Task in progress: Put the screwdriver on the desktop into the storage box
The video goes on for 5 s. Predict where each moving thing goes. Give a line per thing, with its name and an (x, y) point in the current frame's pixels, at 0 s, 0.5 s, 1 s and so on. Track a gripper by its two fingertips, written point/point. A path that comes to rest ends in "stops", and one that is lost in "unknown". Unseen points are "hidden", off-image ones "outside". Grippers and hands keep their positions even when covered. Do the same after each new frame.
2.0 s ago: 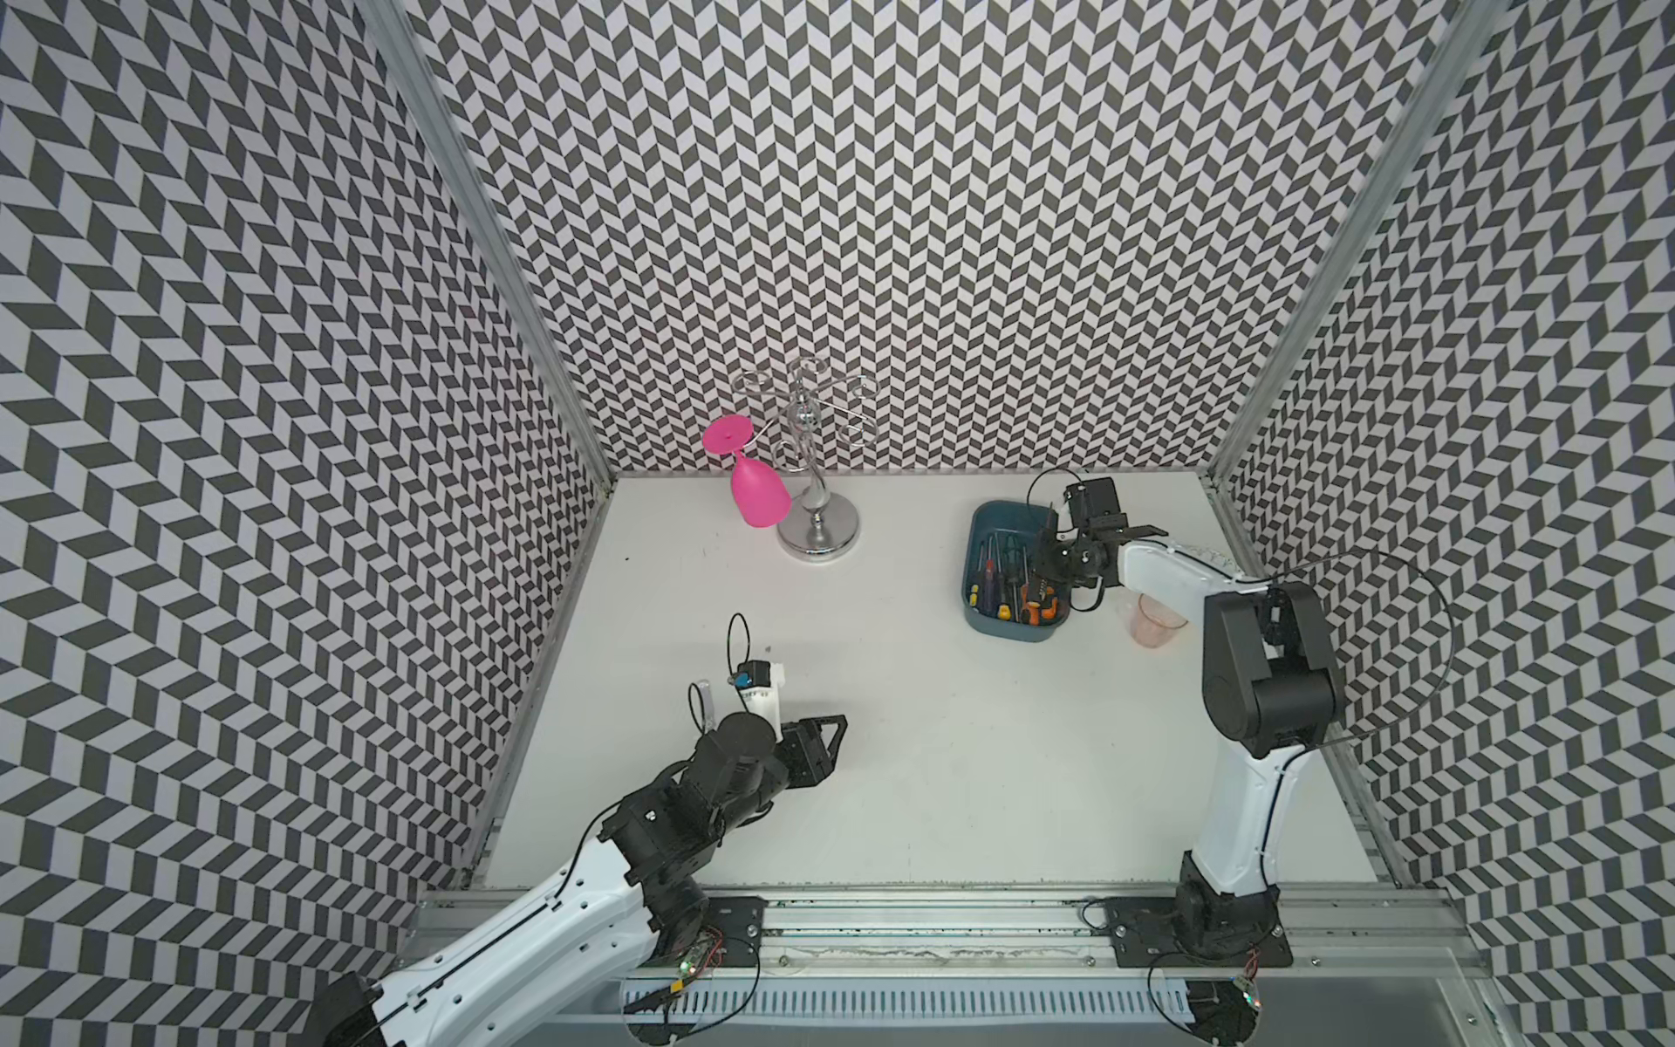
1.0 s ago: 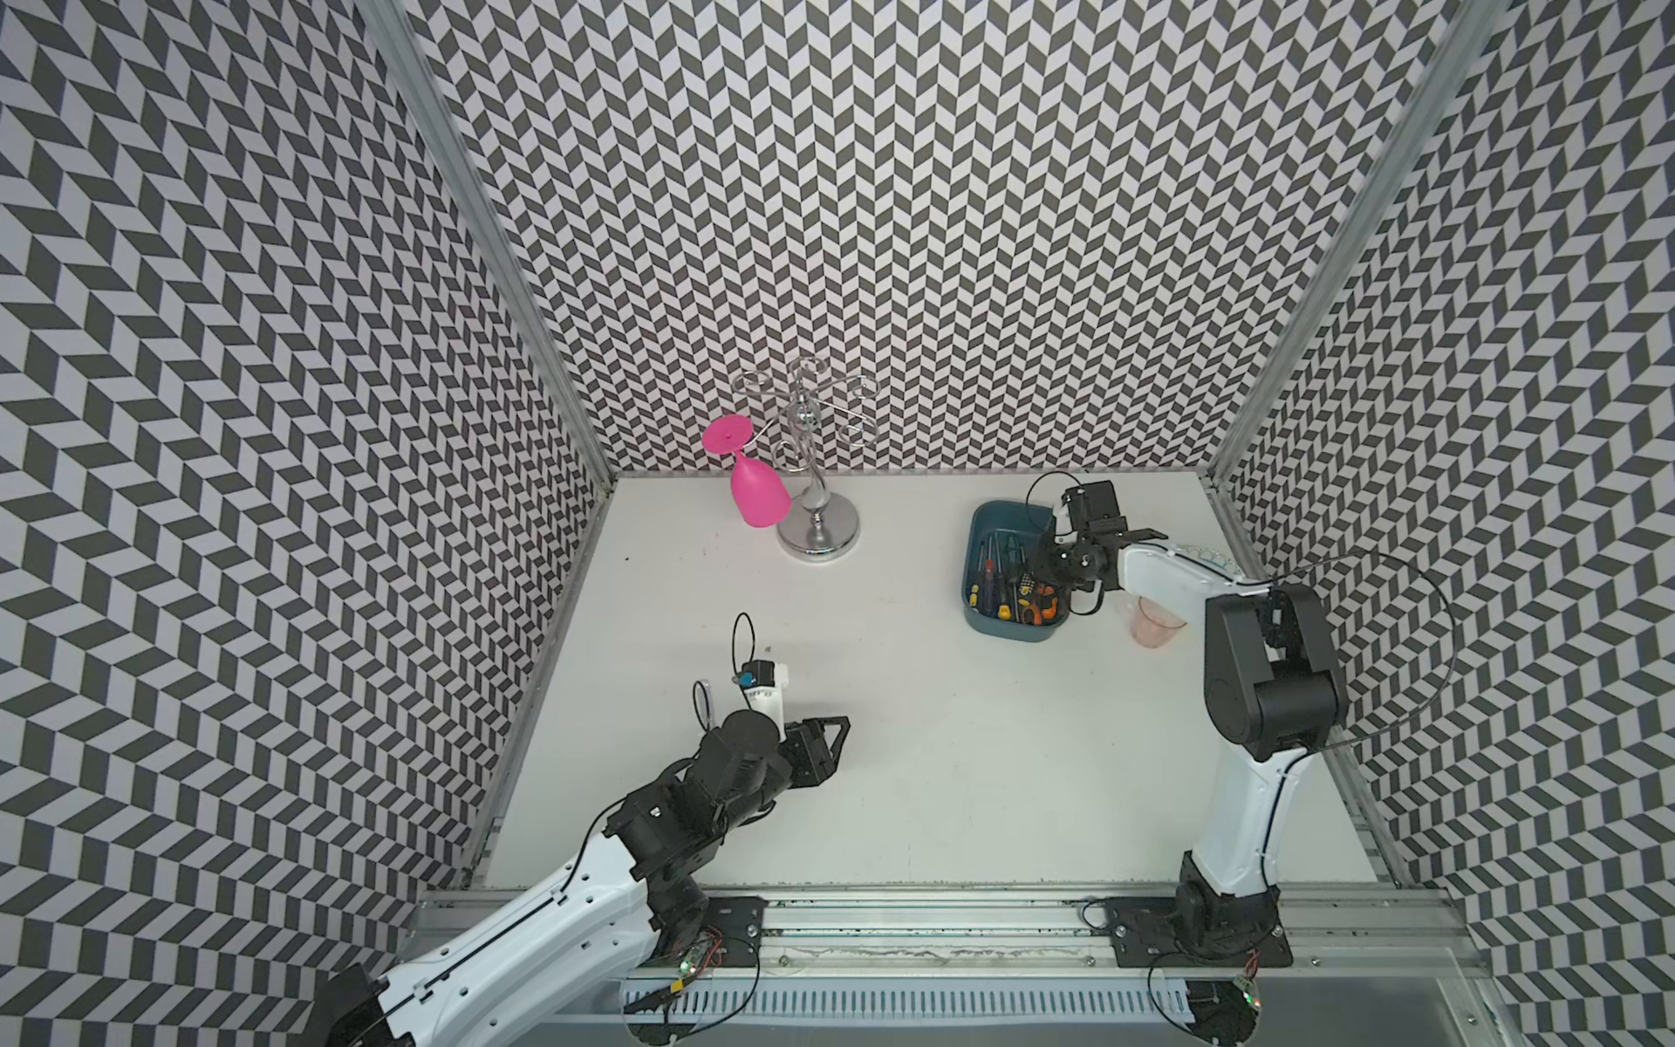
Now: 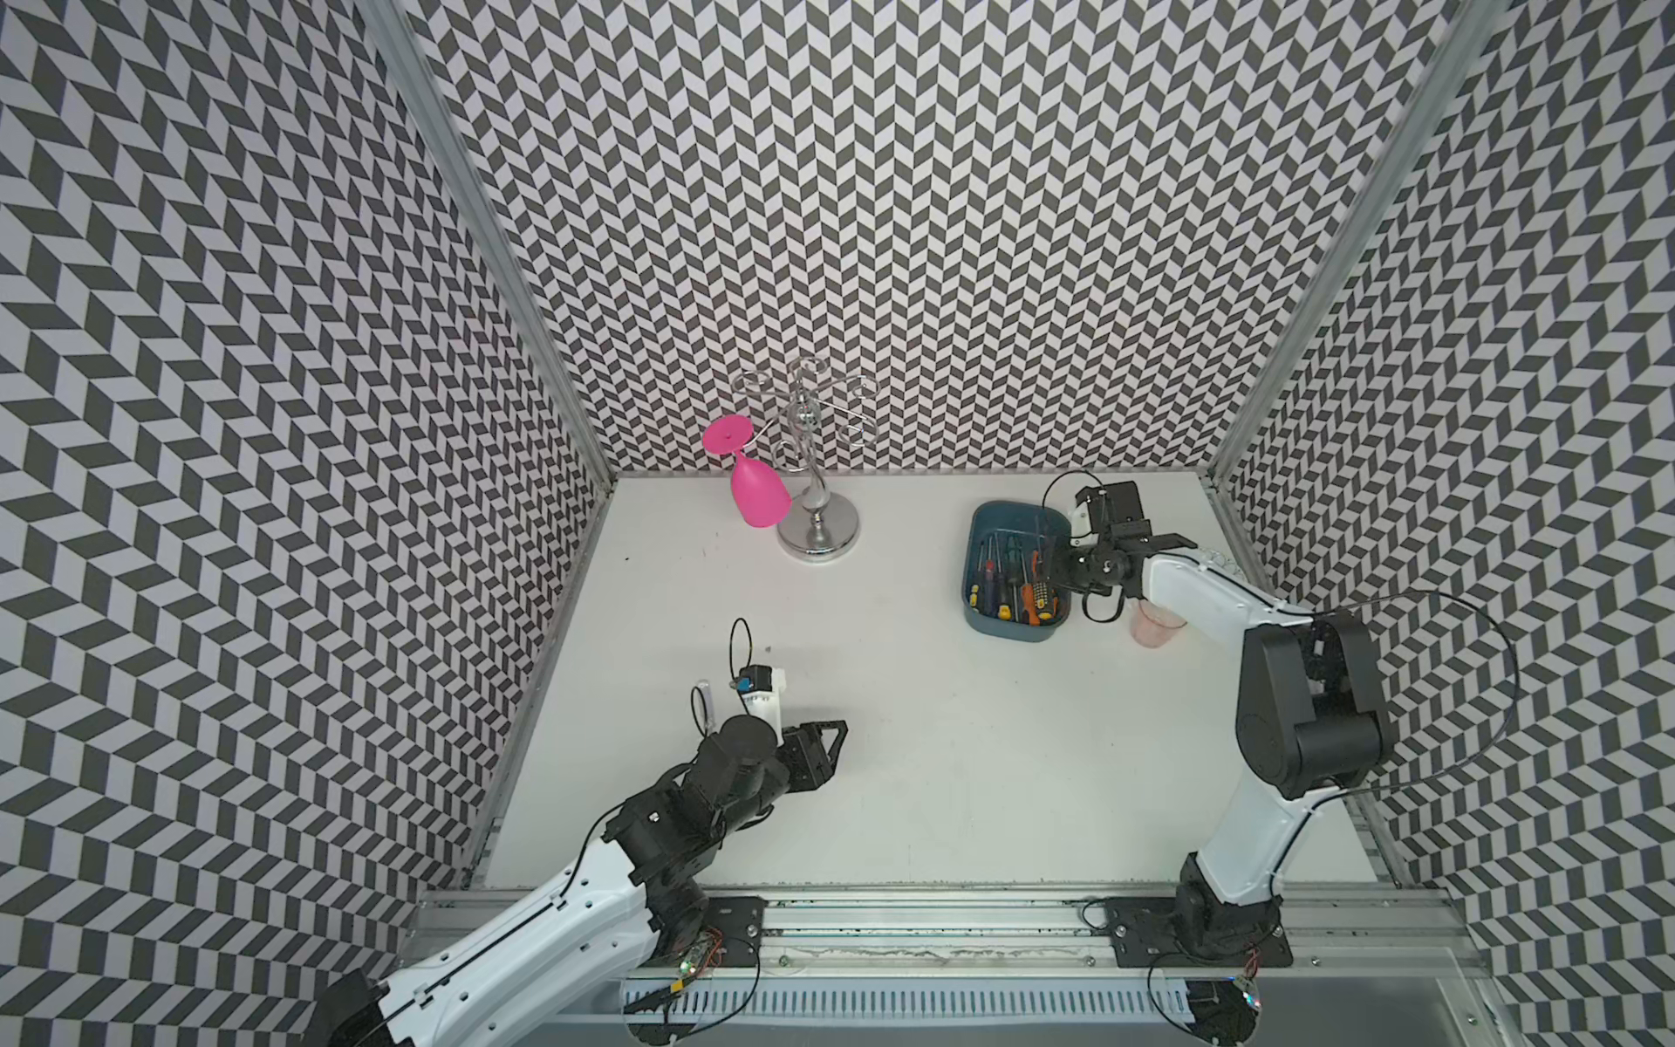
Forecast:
clear-handled screwdriver: hidden hidden hidden hidden hidden (715, 733) (715, 729) (742, 703) (806, 678) (860, 672) (890, 684)
robot's left gripper: (817, 731)/(845, 726) (817, 731)/(845, 726) (816, 731)/(844, 725) (774, 733)/(812, 714) (714, 729)/(748, 702) (692, 737)/(722, 711) (704, 728)/(725, 712) (720, 706)/(728, 701) (789, 675)/(797, 671) (863, 666)/(869, 665) (895, 678)/(900, 680)
robot's right gripper: (1042, 568)/(1052, 571) (1037, 579)/(1051, 583) (1026, 585)/(1038, 588) (1012, 583)/(1029, 587) (1016, 642)/(1033, 644) (1014, 640)/(1030, 642) (1011, 643)/(1026, 645) (1009, 645)/(1025, 647) (988, 647)/(1005, 647) (933, 669)/(942, 664) (908, 667)/(913, 659)

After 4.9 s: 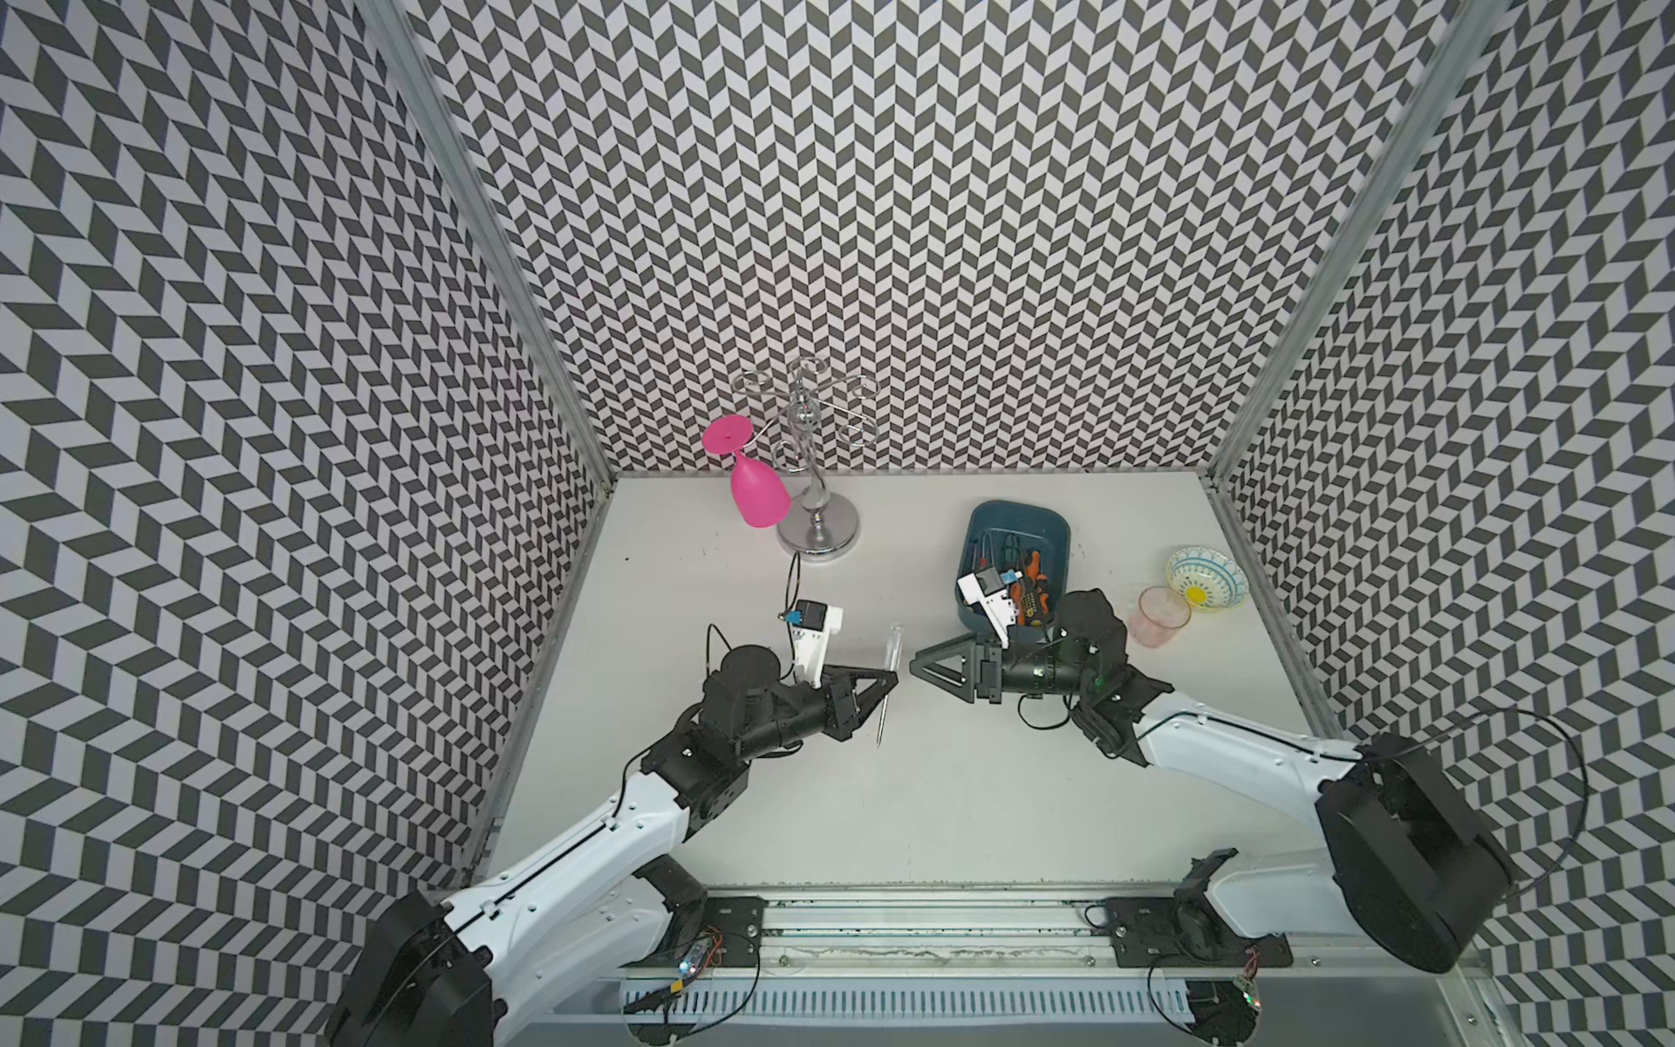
clear-handled screwdriver: (887, 683) (906, 691) (908, 689) (911, 654) (970, 573) (992, 555) (993, 559) (990, 562) stops
robot's left gripper: (890, 677)/(897, 679) (911, 686)/(917, 688) (909, 681)/(915, 683) (892, 680)/(912, 687) (853, 700)/(876, 704) (843, 707)/(867, 709) (840, 708)/(864, 709) (838, 709)/(862, 711) (839, 711)/(863, 712) (834, 711)/(866, 711) (812, 657)/(873, 645)
robot's right gripper: (910, 668)/(915, 660) (904, 663)/(907, 657) (902, 666)/(903, 664) (903, 638)/(905, 636) (965, 553)/(970, 556) (1005, 522)/(1012, 526) (988, 538)/(995, 542) (980, 537)/(988, 541) (973, 546)/(986, 553) (982, 533)/(999, 541) (995, 572)/(1041, 585)

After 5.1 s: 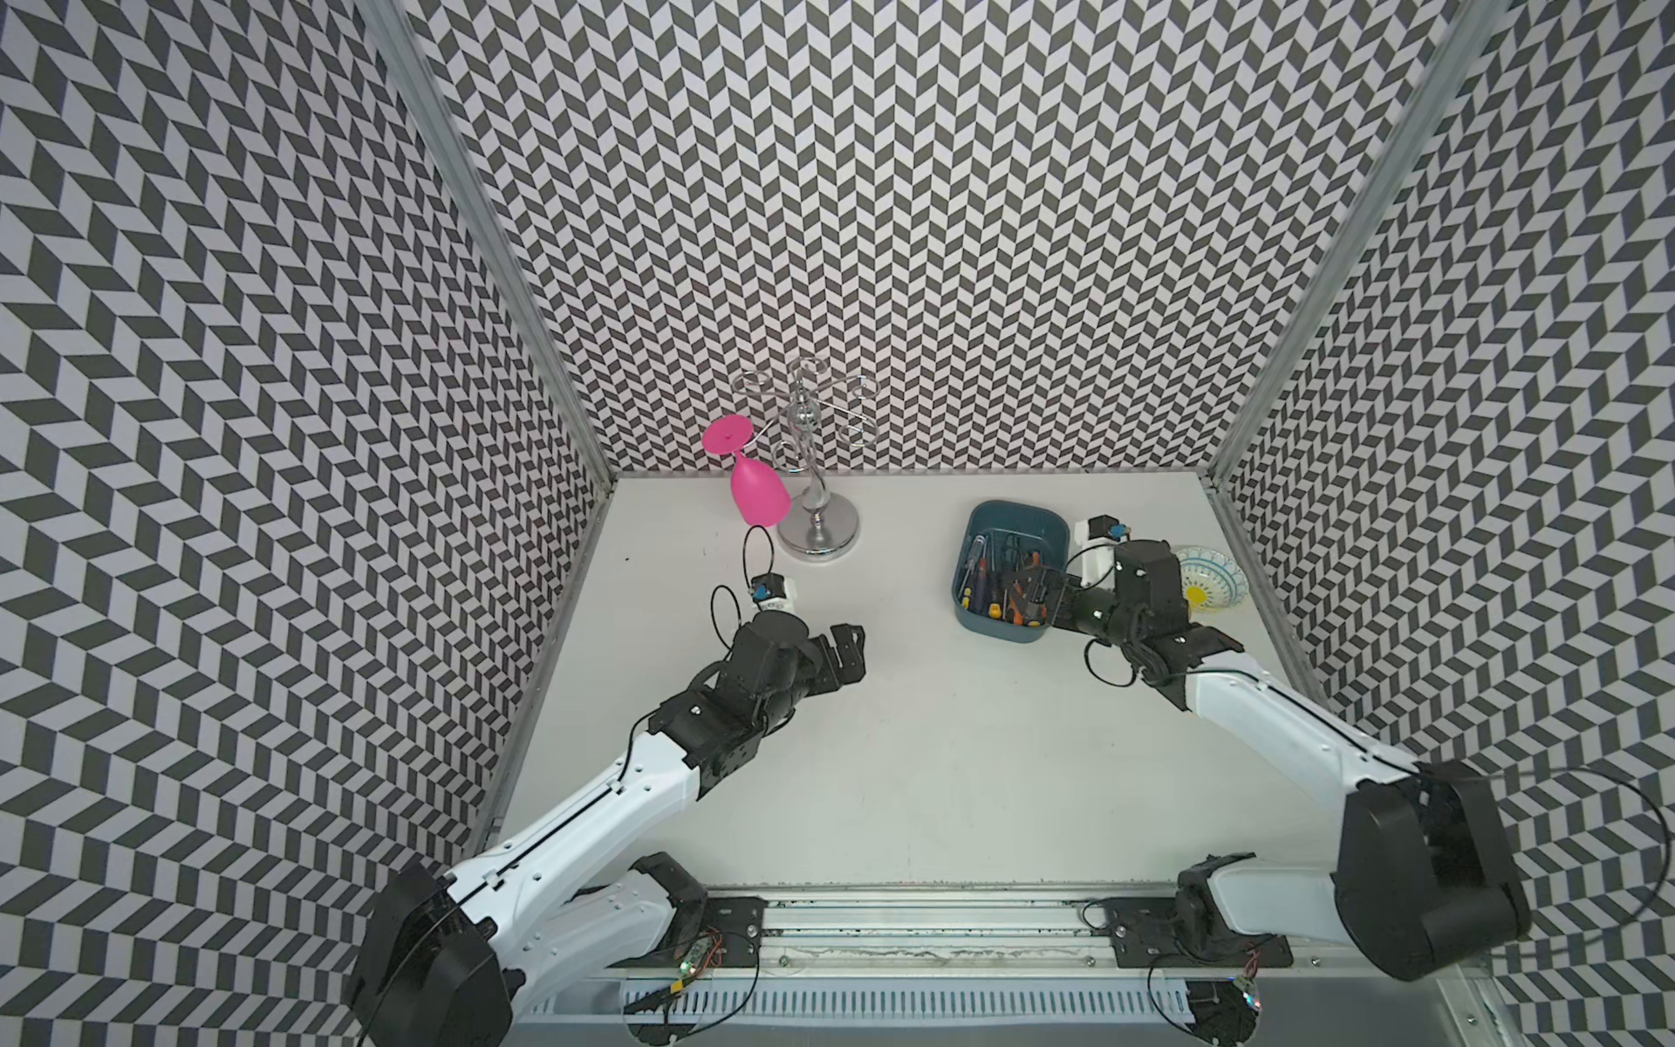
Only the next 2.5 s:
robot's left gripper: (799, 646)/(860, 631) (719, 602)/(785, 584) (627, 586)/(695, 563) (644, 617)/(707, 598) (660, 607)/(725, 596) (662, 605)/(727, 596)
robot's right gripper: (1005, 579)/(1053, 592) (1079, 572)/(1140, 591) (1141, 562)/(1215, 588) (1133, 615)/(1207, 635) (1119, 608)/(1190, 620) (1121, 592)/(1191, 604)

